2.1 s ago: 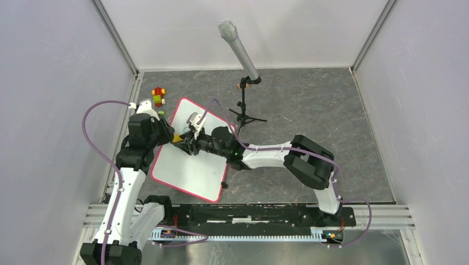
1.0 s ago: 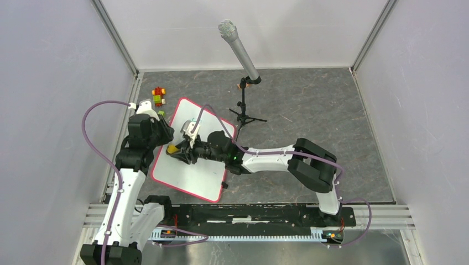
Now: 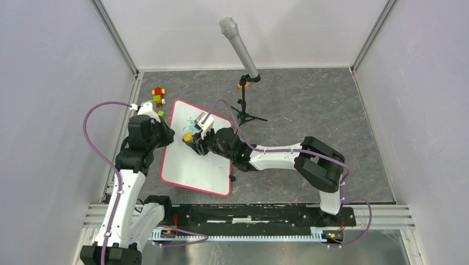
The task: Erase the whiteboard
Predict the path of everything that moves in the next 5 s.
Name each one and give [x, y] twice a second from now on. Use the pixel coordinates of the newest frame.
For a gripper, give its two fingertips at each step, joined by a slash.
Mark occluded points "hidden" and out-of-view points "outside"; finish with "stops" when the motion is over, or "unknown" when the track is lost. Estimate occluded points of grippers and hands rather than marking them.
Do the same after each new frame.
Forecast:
yellow bone-shaped eraser: [188, 138] [195, 153] [194, 152] [195, 152] [216, 161] [211, 169] [218, 168] [201, 161] [204, 159] [200, 150] [193, 137]
robot's left gripper: [170, 133]/[174, 132] [168, 134]/[175, 132] [169, 135]/[177, 133] [169, 135]/[177, 133] [171, 134]/[178, 132] [172, 133]/[178, 132] [173, 132]/[178, 131] [173, 132]/[178, 130] [170, 131]/[184, 126] [168, 119]/[179, 110] [173, 120]/[179, 116]
robot's right gripper: [187, 143]/[191, 138] [196, 164]/[203, 153] [193, 164]/[202, 149] [193, 155]/[196, 150] [218, 167]/[221, 163] [209, 175]/[212, 170] [217, 173]/[220, 169] [199, 166]/[202, 161] [203, 163]/[207, 159] [199, 154]/[203, 149] [191, 140]/[196, 134]

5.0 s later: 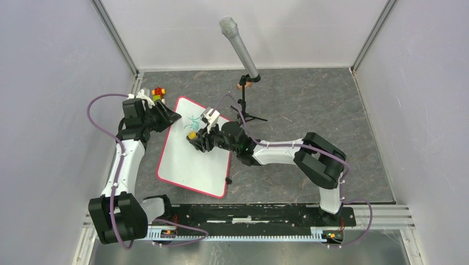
yellow bone-shaped eraser: [193, 137] [193, 136] [196, 136] [181, 124] [201, 118] [191, 116] [188, 113] [197, 110] [187, 115] [197, 112] [193, 116]
robot's right gripper: [190, 140]/[195, 134] [190, 139]/[197, 130] [195, 139]/[198, 135] [181, 126]/[184, 122] [201, 121]/[205, 119] [181, 122]/[185, 119] [192, 113]/[196, 111] [196, 113]/[200, 111] [184, 122]/[187, 118] [194, 116]/[198, 113] [195, 119]/[199, 116]

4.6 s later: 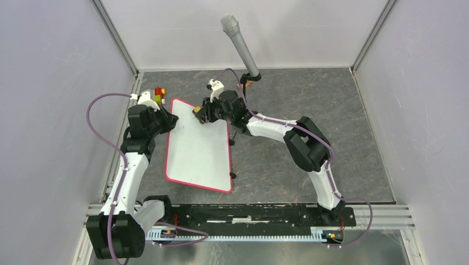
yellow bone-shaped eraser: [198, 111] [193, 116] [199, 117] [190, 125] [180, 131] [186, 125] [193, 148] [219, 164] hidden [270, 167] [270, 167]
robot's left gripper: [175, 118]/[177, 117] [175, 118]/[177, 117] [175, 118]/[177, 117] [175, 118]/[177, 117] [175, 118]/[177, 118] [175, 118]/[177, 117] [175, 118]/[177, 117] [174, 121]/[182, 118] [164, 122]/[183, 118] [175, 92]/[194, 103] [172, 97]/[191, 123]
robot's right gripper: [197, 116]/[201, 113] [192, 121]/[195, 118] [199, 121]/[203, 119] [197, 121]/[201, 119] [180, 140]/[183, 136] [186, 125]/[190, 122] [191, 154]/[194, 149] [243, 162]/[248, 158] [261, 171]/[274, 160] [274, 133]/[297, 122] [316, 114]/[346, 107]

